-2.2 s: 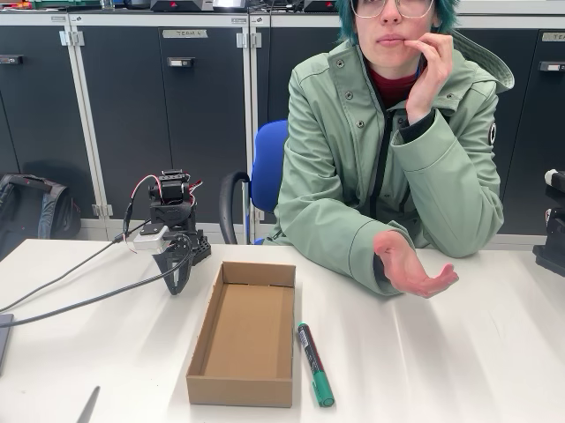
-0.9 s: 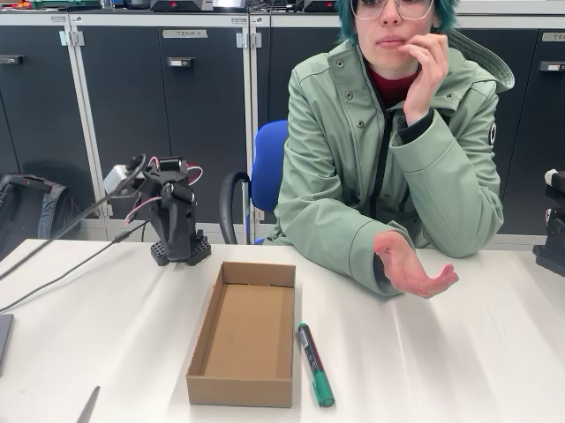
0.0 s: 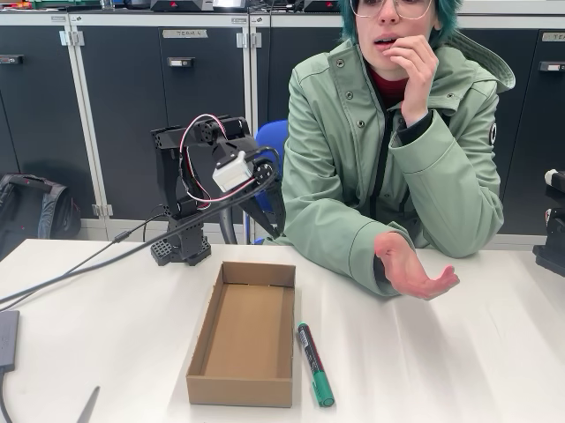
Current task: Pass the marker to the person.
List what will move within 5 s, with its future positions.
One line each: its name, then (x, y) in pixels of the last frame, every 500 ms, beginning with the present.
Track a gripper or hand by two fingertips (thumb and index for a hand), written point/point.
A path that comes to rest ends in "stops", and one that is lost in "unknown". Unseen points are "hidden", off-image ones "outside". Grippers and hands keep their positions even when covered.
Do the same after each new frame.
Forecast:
hand on the right: (411, 62)/(383, 53) (412, 62)/(387, 55) (417, 62)/(396, 58) (421, 62)/(405, 61) stops
gripper: (285, 231)/(285, 230) (309, 279)/(311, 278) (323, 304)/(328, 301) (320, 320)/(341, 309) (313, 332)/(338, 322) (301, 338)/(326, 332) (293, 339)/(317, 336) (302, 351)/(325, 346) (289, 354)/(313, 355) (280, 345)/(302, 349) (281, 347)/(301, 351)

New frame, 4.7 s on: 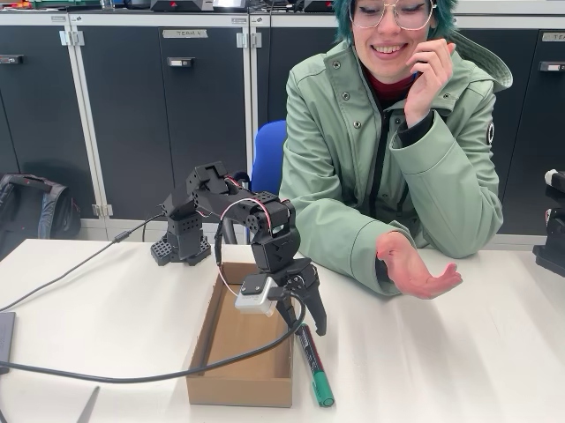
green-capped marker: (315, 365) (315, 365) (315, 365) (315, 365) (315, 365) (315, 365) (315, 365) (315, 365) (314, 365) (315, 367) (339, 370)
hand on the left: (380, 256)/(432, 299) (380, 256)/(432, 299) (381, 256)/(433, 300) (382, 257)/(434, 300) (383, 257)/(435, 300) (384, 257)/(435, 300) (385, 257)/(437, 300) (391, 263)/(428, 303) (388, 295)/(370, 319) (324, 336)/(308, 342) (344, 334)/(328, 345)
hand on the right: (422, 63)/(407, 64) (423, 63)/(408, 64) (423, 63)/(409, 63) (423, 63)/(409, 63) (423, 63)/(409, 63) (423, 63)/(409, 63) (423, 63)/(409, 64) (424, 62)/(409, 64) (435, 61)/(420, 60) (449, 57)/(436, 56) (444, 58)/(430, 57)
gripper: (282, 346)/(304, 350) (279, 349)/(295, 352) (277, 354)/(294, 355) (273, 353)/(291, 354) (271, 355)/(288, 357) (274, 359)/(291, 358) (275, 374)/(293, 370) (277, 388)/(295, 383) (275, 401)/(293, 394) (269, 391)/(287, 385) (268, 391)/(286, 387)

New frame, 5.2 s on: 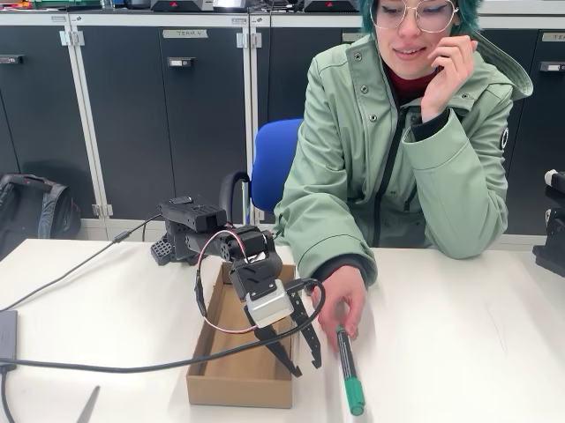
green-capped marker: (349, 371) (315, 324) (247, 351) (237, 351) (245, 351) (245, 351) (243, 351) (237, 351) (226, 340) (252, 262) (279, 184)
hand on the left: (351, 334)/(335, 346) (308, 286)/(291, 289) (283, 295)/(268, 301) (425, 249)/(424, 264) (497, 263)/(494, 286) (496, 259)/(493, 286) (496, 255)/(493, 286) (496, 254)/(493, 286) (448, 244)/(480, 272) (391, 256)/(424, 289) (334, 268)/(367, 305)
hand on the right: (442, 58)/(428, 57) (443, 58)/(430, 57) (445, 57)/(435, 53) (456, 52)/(463, 39) (466, 55)/(471, 43) (464, 55)/(469, 43) stops
gripper: (274, 400)/(292, 394) (276, 399)/(294, 394) (281, 397)/(297, 391) (277, 337)/(294, 334) (241, 320)/(257, 322) (237, 333)/(263, 329) (223, 346)/(252, 339) (225, 380)/(247, 375) (219, 365)/(229, 363) (242, 309)/(252, 307) (266, 217)/(274, 210)

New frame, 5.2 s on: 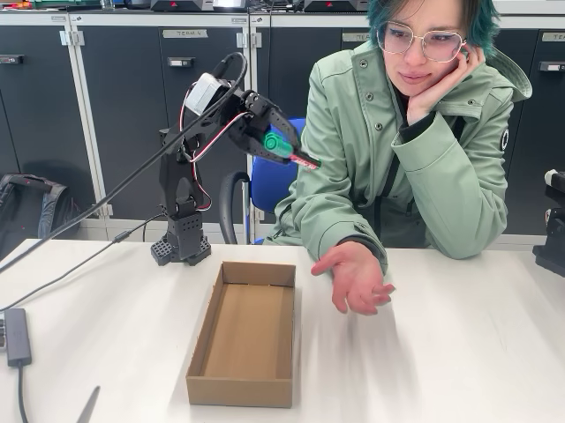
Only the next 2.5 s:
green-capped marker: (290, 152) (320, 127) (335, 140) (336, 170) (334, 197) (328, 208)
gray USB hub: (18, 337) (33, 332) (45, 329) (43, 330) (38, 331) (34, 332)
hand on the left: (312, 272)/(344, 312) (297, 212)/(319, 244) (304, 195)/(325, 224) (303, 200)/(323, 229) (298, 208)/(318, 235) (294, 216)/(312, 238)
gripper: (289, 175)/(296, 166) (325, 141)/(331, 131) (343, 137)/(348, 130) (343, 172)/(349, 165) (337, 214)/(344, 207) (330, 225)/(338, 218)

